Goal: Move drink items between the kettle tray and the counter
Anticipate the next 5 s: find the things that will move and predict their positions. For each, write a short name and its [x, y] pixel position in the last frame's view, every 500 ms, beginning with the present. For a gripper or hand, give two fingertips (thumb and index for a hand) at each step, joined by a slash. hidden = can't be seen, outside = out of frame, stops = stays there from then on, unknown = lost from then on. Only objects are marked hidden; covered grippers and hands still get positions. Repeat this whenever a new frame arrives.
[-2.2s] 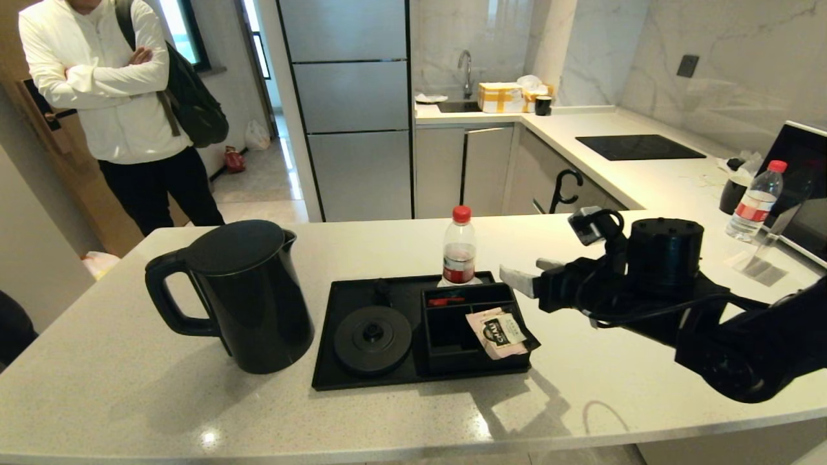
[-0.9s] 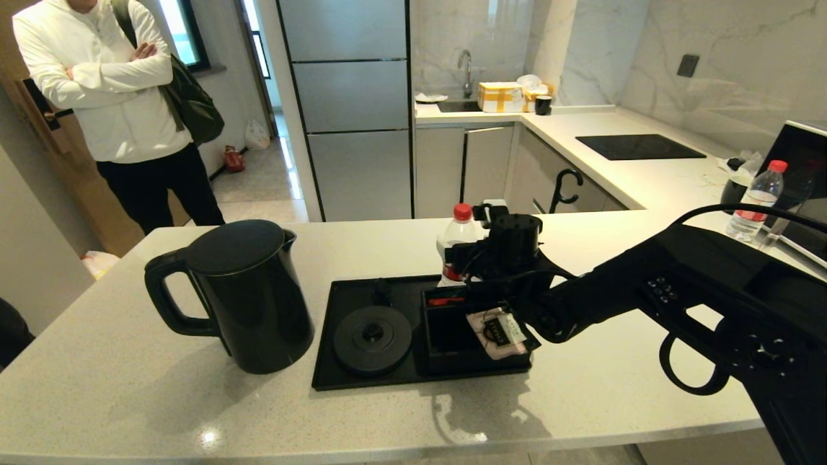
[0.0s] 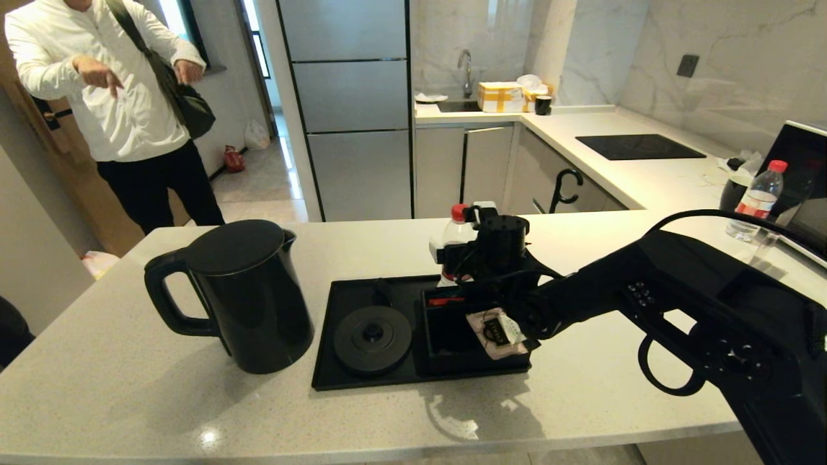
clear water bottle with red cap: [457, 249] [459, 249] [461, 248] [463, 243] [475, 227] [507, 208] [566, 208] [649, 245] [658, 265] [648, 277] [644, 281]
human hand on the left: [106, 83]/[115, 97] [133, 111]/[146, 121] [127, 138]/[136, 150] [121, 135]/[132, 145] [116, 126]/[127, 133] [126, 123]/[134, 131] [102, 87]/[105, 96] [76, 30]/[87, 40] [134, 59]/[146, 67] [87, 86]/[101, 92] [57, 109]/[75, 115]
human hand on the right: [180, 72]/[181, 84] [149, 112]/[146, 126] [142, 134]/[145, 149] [140, 134]/[144, 148] [141, 132]/[144, 146] [140, 119]/[137, 132] [114, 76]/[103, 78] [114, 87]/[104, 90] [123, 101]/[112, 105] [123, 106]/[112, 112] [120, 110]/[110, 117]
robot's right gripper: [429, 244]/[476, 239] [427, 242]/[473, 237] [438, 241]/[464, 238] [441, 234]/[464, 232] [454, 217]/[478, 216] [485, 190]/[510, 191] [546, 193]/[573, 194] [623, 229]/[655, 233] [635, 245]/[666, 251] [627, 259]/[657, 264] [624, 264]/[654, 270]

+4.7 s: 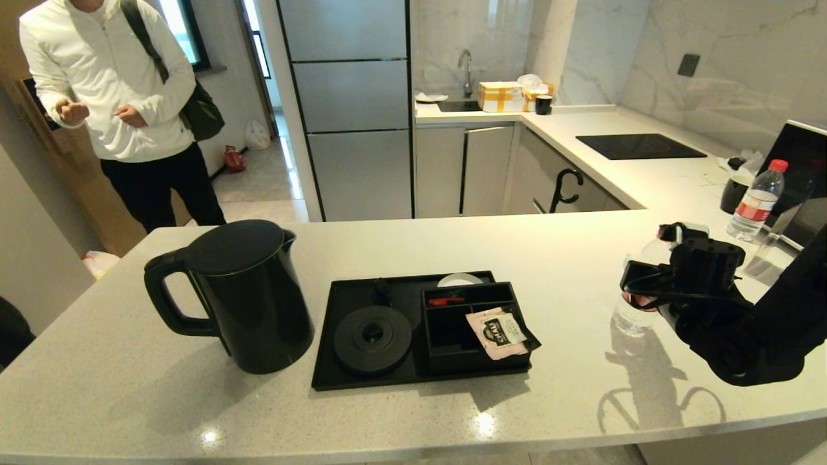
human hand on the left: [68, 105]/[84, 110] [51, 111]/[71, 117] [58, 113]/[77, 119] [75, 115]/[90, 121] [84, 116]/[96, 121] [31, 111]/[50, 119] [82, 140]/[89, 150] [106, 165]/[108, 175] [103, 172]/[107, 182] [88, 89]/[98, 101] [79, 56]/[93, 67]
human hand on the right: [124, 108]/[114, 115] [118, 111]/[108, 117] [120, 111]/[110, 118] [122, 110]/[111, 117] [123, 110]/[112, 117] [121, 112]/[109, 118] [120, 114]/[109, 121] [142, 134]/[133, 141] [189, 158]/[191, 165] [197, 156]/[199, 164] [200, 152]/[204, 160]
robot's right gripper: [625, 262]/[655, 267] [620, 264]/[657, 271] [615, 263]/[667, 272] [618, 266]/[677, 275] [624, 271]/[688, 281] [634, 274]/[704, 284] [657, 279]/[731, 287] [724, 298]/[727, 299] outside outside outside

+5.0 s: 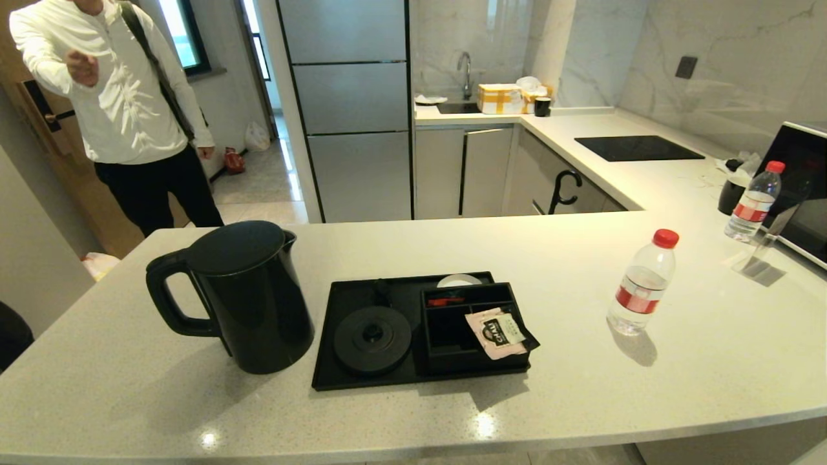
human hand on the left: [79, 56]/[93, 67] [101, 130]/[108, 140] [108, 177]/[110, 186] [102, 175]/[104, 184] stops
robot's right gripper: outside outside outside outside outside outside outside outside outside outside [791, 364]/[793, 364]

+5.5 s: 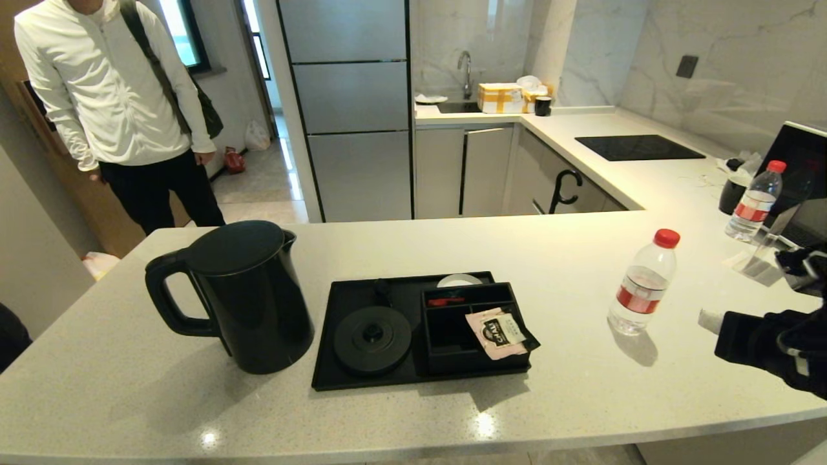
clear water bottle with red cap: [642, 284] [642, 284] [642, 284] [642, 284] [642, 284] [642, 284] [642, 284] [643, 284] [646, 284] [643, 280] [620, 261]
human hand on the left: [101, 174]/[105, 183] [101, 175]/[105, 184] [102, 175]/[106, 184] [103, 176]/[107, 185] [103, 176]/[107, 185] [102, 176]/[106, 185] [101, 173]/[104, 182] [89, 149]/[93, 158] [66, 81]/[70, 90] [63, 81]/[68, 90] outside
robot's right gripper: [695, 321]/[697, 322] [659, 309]/[660, 309] [644, 309]/[661, 312] [629, 299]/[671, 308] [619, 282]/[671, 293] [615, 277]/[669, 288] [607, 277]/[662, 285] [608, 271]/[663, 278] [620, 274]/[651, 279] [619, 273]/[646, 276] [595, 252]/[621, 254]

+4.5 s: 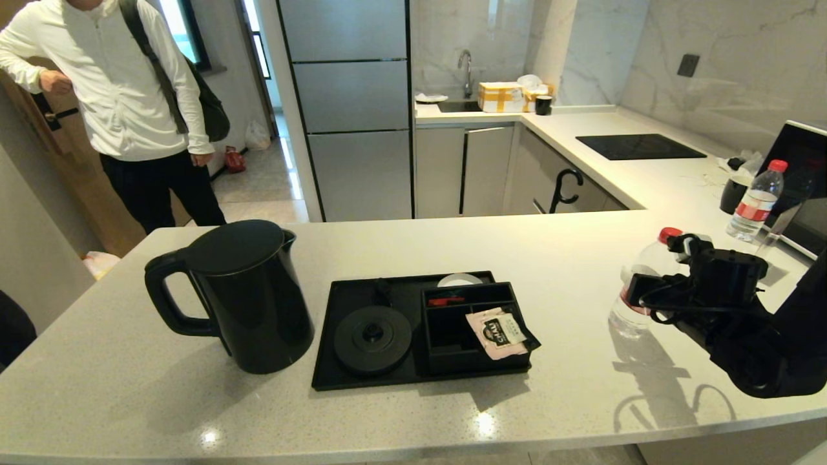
clear water bottle with red cap: [645, 282] [621, 262] [598, 250] [560, 229] [524, 217] [493, 232] [487, 238] [484, 245] [480, 250] [478, 255] [474, 256]
human hand on the left: [63, 81]/[68, 90] outside [124, 160]/[131, 168] [110, 169]/[115, 178] [100, 176]/[104, 185] [103, 177]/[107, 187] [104, 178]/[108, 188] [105, 179]/[109, 189] [106, 180]/[110, 190] [106, 180]/[110, 190] [113, 180]/[118, 192]
human hand on the right: [193, 159]/[196, 167] [190, 155]/[193, 165] [179, 151]/[180, 163] [187, 152]/[190, 164] [193, 152]/[199, 164] stops
robot's right gripper: [619, 274]/[647, 277] [596, 252]/[623, 254] [576, 242]/[601, 244] [533, 219]/[557, 219] [499, 207]/[522, 206] [472, 227]/[495, 225] [464, 237]/[487, 234] [459, 247]/[481, 243] [456, 252]/[478, 248] [449, 254]/[483, 247] [445, 257]/[486, 248]

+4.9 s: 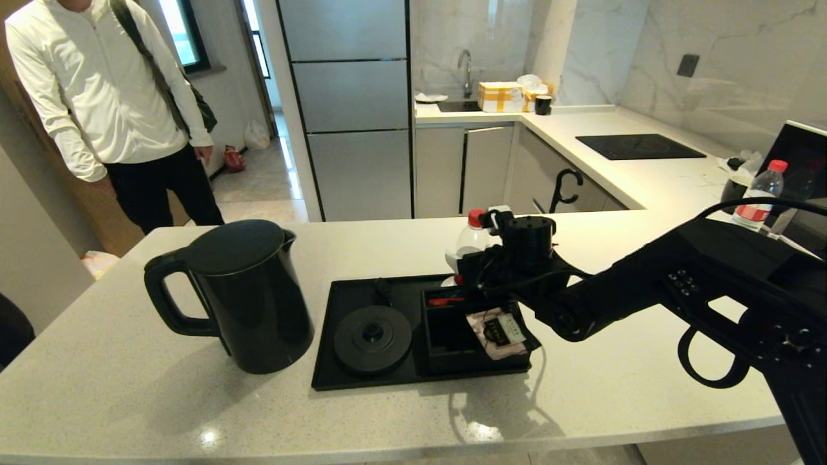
human hand on the left: [110, 183]/[114, 195] [134, 157]/[144, 171] [117, 173]/[125, 187] [97, 192]/[103, 206] [76, 212]/[80, 225] [82, 196]/[85, 207] [88, 180]/[90, 189] [55, 140]/[59, 150] [67, 142]/[67, 154] outside outside
human hand on the right: [196, 152]/[204, 165] [201, 154]/[207, 165] [178, 159]/[182, 171] [152, 166]/[156, 177] [127, 172]/[131, 183] [147, 159]/[152, 169] [167, 146]/[173, 155] [168, 142]/[175, 152] [174, 142]/[181, 152] [181, 141]/[187, 150] [188, 139]/[193, 149]
robot's right gripper: [446, 257]/[486, 248] [444, 259]/[488, 249] [445, 261]/[490, 250] [456, 258]/[503, 248] [478, 251]/[526, 244] [523, 230]/[567, 228] [660, 213]/[663, 214] outside outside outside outside

